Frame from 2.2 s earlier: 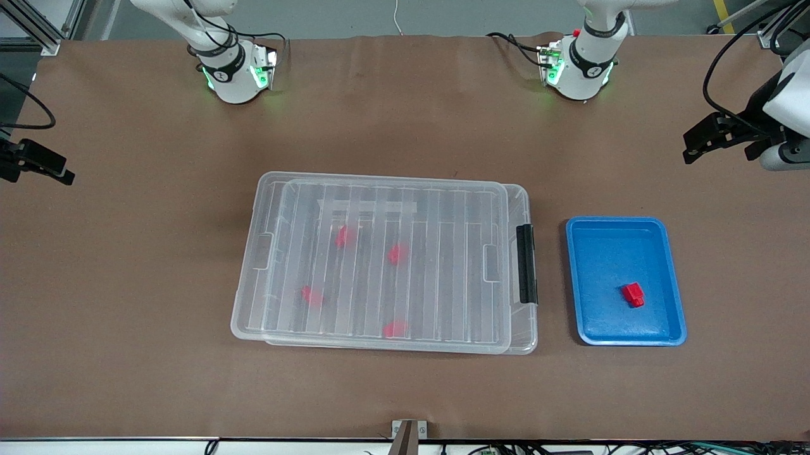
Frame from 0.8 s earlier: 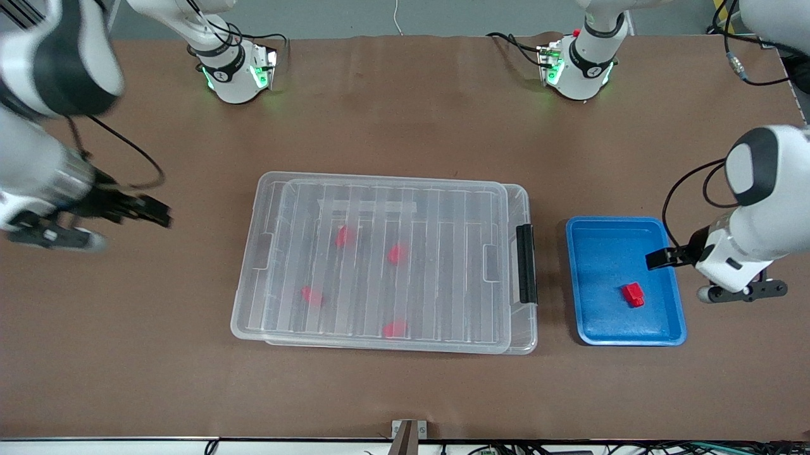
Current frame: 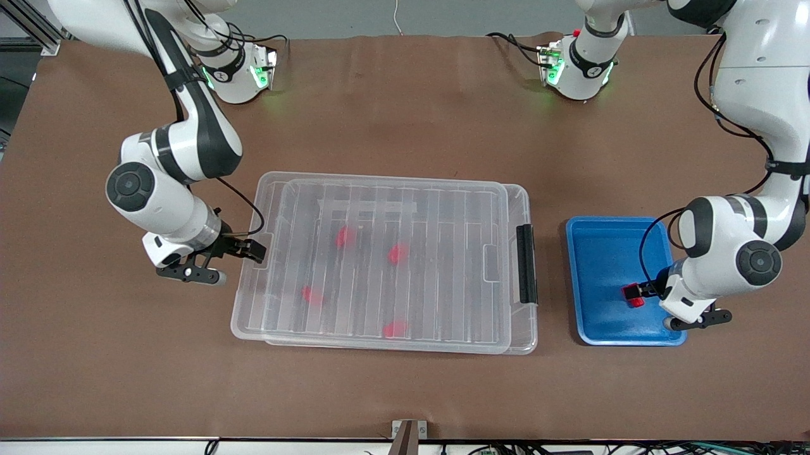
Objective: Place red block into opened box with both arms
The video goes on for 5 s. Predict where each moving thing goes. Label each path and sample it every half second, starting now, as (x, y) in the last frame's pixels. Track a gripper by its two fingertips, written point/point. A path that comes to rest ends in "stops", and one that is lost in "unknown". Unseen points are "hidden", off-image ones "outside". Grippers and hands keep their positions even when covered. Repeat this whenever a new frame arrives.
red block: (633, 294) (635, 298) (638, 302) (649, 302) (631, 280) (549, 263) hidden (470, 270) hidden (462, 274) (462, 274)
clear ribbed plastic lid: (376, 262) (355, 261) (334, 260) (293, 259) (286, 259) stops
robot's left gripper: (630, 295)/(664, 288) (620, 294)/(645, 289) (626, 297)/(638, 295) (637, 297)/(651, 295) (622, 271)/(637, 268) (541, 253)/(556, 251) (474, 254)/(488, 254) (458, 264)/(471, 266) (452, 269)/(472, 271) (465, 275)/(505, 278) (552, 256)/(601, 252)
robot's right gripper: (223, 254)/(259, 259) (218, 257)/(255, 259) (175, 251)/(214, 255) (127, 245)/(168, 248) (104, 251)/(147, 254) (40, 222)/(88, 233) outside/(38, 167) outside/(48, 169) outside/(48, 169) (1, 157)/(49, 169) (29, 182)/(68, 180)

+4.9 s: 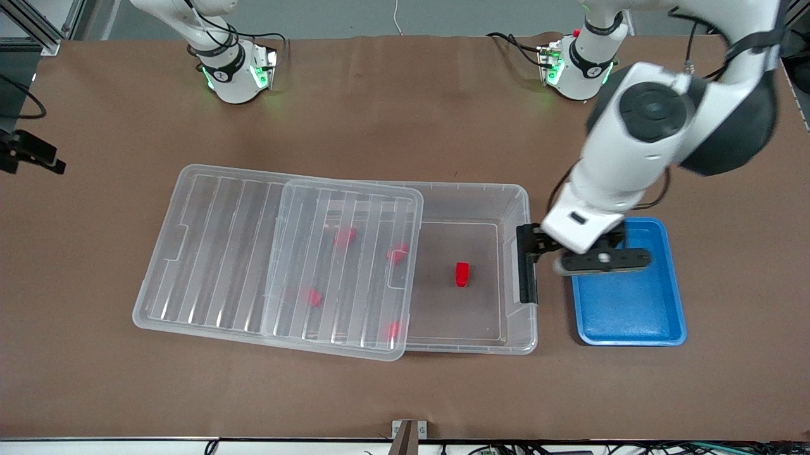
clear ribbed plastic lid: (286, 259) (286, 259) (297, 260) (309, 260) (345, 266) (373, 271) (384, 270) stops
robot's left gripper: (536, 258)/(584, 255) (637, 245)/(690, 237) (662, 218)/(718, 208) (699, 190)/(758, 183) (714, 168)/(773, 162) (705, 166)/(763, 160) (704, 165)/(762, 159) (703, 163)/(761, 157) (697, 162)/(754, 157) (684, 156)/(740, 153) (681, 153)/(738, 151)
robot's right gripper: (18, 171)/(63, 171) (104, 245)/(109, 244) (152, 246)/(153, 246) (180, 247)/(180, 247) (218, 252)/(218, 252) (245, 257)/(245, 257) (256, 258)/(256, 257) (172, 259)/(188, 255) (37, 183)/(86, 186) (6, 148)/(56, 154) (9, 150)/(59, 156)

